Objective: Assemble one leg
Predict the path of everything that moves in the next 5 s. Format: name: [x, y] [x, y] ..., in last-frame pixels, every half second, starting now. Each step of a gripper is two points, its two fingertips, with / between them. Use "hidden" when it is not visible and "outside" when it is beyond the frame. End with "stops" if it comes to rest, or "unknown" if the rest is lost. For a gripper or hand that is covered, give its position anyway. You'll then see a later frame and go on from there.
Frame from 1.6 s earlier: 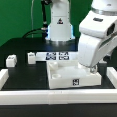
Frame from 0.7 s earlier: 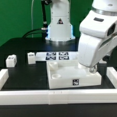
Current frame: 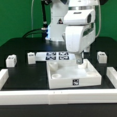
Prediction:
white square tabletop: [73, 74] [73, 74] [73, 74] [73, 74] [73, 74] [73, 74] [73, 74] [73, 73] [77, 74] [86, 75] [88, 77]
gripper: [80, 63]/[86, 58] [80, 64]/[83, 59] [80, 64]/[74, 59] [79, 64]/[74, 59] [73, 63]/[69, 58] [72, 68]/[68, 63] [71, 66]/[69, 64] [70, 66]/[70, 65] [77, 66]/[77, 66] [82, 68]/[82, 67] [86, 70]/[85, 70]

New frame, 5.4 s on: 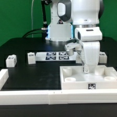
gripper: [86, 72]/[86, 71] [87, 73]/[84, 70] [88, 75]/[84, 69] [90, 62]/[87, 58] [92, 56]/[89, 53] [84, 55]/[93, 52] [88, 52]/[104, 50] [96, 52]/[111, 50] [95, 51]/[110, 50] [94, 52]/[110, 50] [94, 54]/[109, 53]

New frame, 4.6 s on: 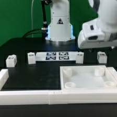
white table leg: [102, 57] [102, 58] [102, 58] [101, 58] [102, 52] [102, 46] [104, 47] [103, 46] [103, 48] [102, 50] [108, 54]
gripper: [94, 51]/[109, 50] [94, 54]/[109, 53] [93, 56]/[108, 56] [97, 56]/[104, 56] [97, 56]/[104, 56] [98, 43]/[105, 43] [99, 46]/[106, 46] [100, 46]/[108, 45] [98, 47]/[106, 46] [97, 49]/[105, 47] [99, 52]/[108, 51]

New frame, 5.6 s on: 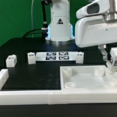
white square tabletop: [89, 80] [89, 80] [89, 80] [89, 80] [88, 79] [87, 79] [87, 79] [87, 79] [87, 79] [87, 79] [88, 79]
white table leg: [114, 61] [114, 64] [113, 68] [112, 69] [110, 71] [109, 71] stops
gripper: [109, 60]/outside [108, 63]/outside [108, 67]/outside [107, 68]/[116, 67] [104, 70]/[113, 69] [102, 71]/[112, 70] [96, 71]/outside [98, 66]/outside [99, 68]/outside [95, 69]/outside [101, 69]/[111, 67]

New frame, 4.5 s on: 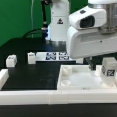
white square tabletop: [87, 79] [88, 79] [89, 80] [90, 80] [90, 80] [90, 80] [90, 80] [90, 80] [89, 80] [88, 80] [89, 80]
gripper: [95, 69]/outside [101, 69]/[111, 67] [101, 69]/[112, 69] [105, 68]/[115, 70] [106, 67]/[113, 71] [104, 65]/outside [98, 68]/outside [97, 71]/outside [100, 71]/[116, 69] [102, 70]/[114, 70] [106, 68]/[115, 71]

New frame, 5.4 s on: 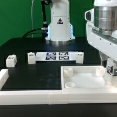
white square tabletop: [90, 80] [90, 80] [90, 80] [89, 80] [88, 80] [87, 80] [87, 80] [88, 80] stops
white table leg: [112, 71] [112, 71] [112, 71] [111, 71] [109, 71] [108, 71] [109, 71] [110, 71] stops
gripper: [107, 67]/[113, 72] [104, 65]/outside [101, 66]/outside [98, 71]/outside [101, 71]/[114, 69] [103, 72]/[112, 70] [104, 71]/[114, 72] [108, 70]/[116, 73] [102, 68]/outside [99, 70]/outside [99, 73]/outside

